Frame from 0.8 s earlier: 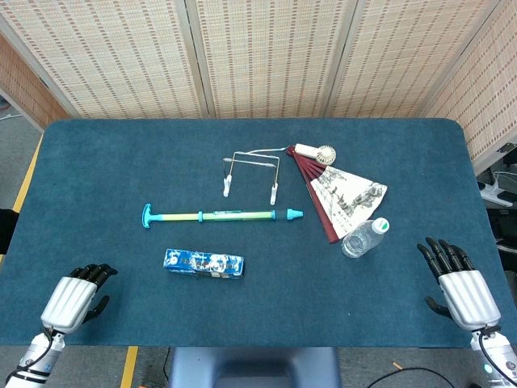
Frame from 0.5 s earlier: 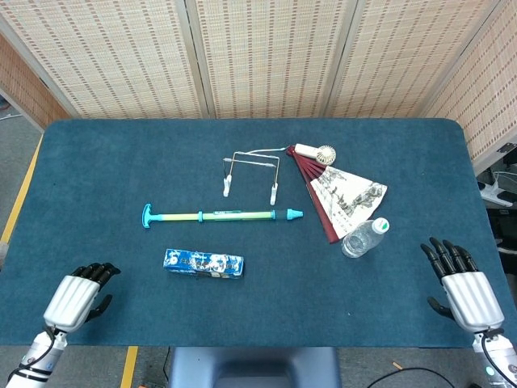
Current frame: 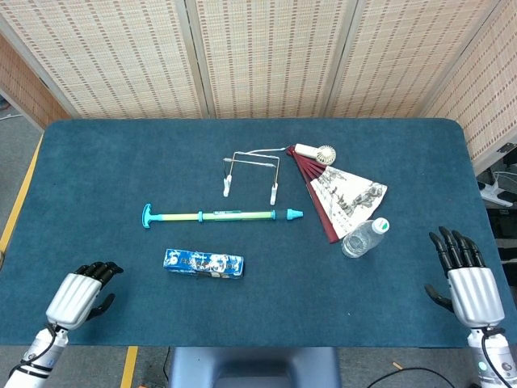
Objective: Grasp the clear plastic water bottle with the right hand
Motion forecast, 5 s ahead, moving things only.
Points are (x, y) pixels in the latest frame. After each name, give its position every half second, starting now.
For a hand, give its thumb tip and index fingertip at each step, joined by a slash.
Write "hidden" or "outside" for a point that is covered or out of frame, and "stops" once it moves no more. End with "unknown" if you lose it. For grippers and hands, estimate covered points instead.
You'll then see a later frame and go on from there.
clear plastic water bottle: (364, 238) (364, 238) (364, 238) (361, 238) (363, 241) (362, 251) (364, 251) (363, 249) (359, 247) (373, 240) (364, 250)
right robot hand: (427, 286)/(431, 234) (399, 279)/(409, 225) (370, 263)/(379, 214) (357, 255)/(360, 219) (354, 249)/(355, 225) (353, 258)/(352, 236) (359, 263)/(354, 236) (360, 261)/(354, 234) (353, 254)/(351, 232) (374, 253)/(367, 223) (357, 259)/(353, 235)

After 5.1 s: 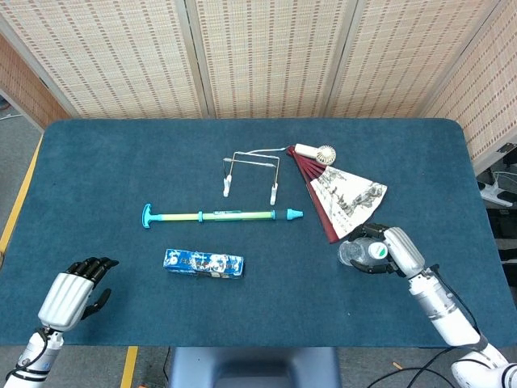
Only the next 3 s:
clear plastic water bottle: (361, 252) (362, 247) (350, 247) (365, 240) (359, 242) stops
right robot hand: (351, 261)/(349, 238) (354, 259)/(350, 233) (343, 262)/(338, 233) (356, 250)/(353, 225) (352, 248)/(351, 227) stops

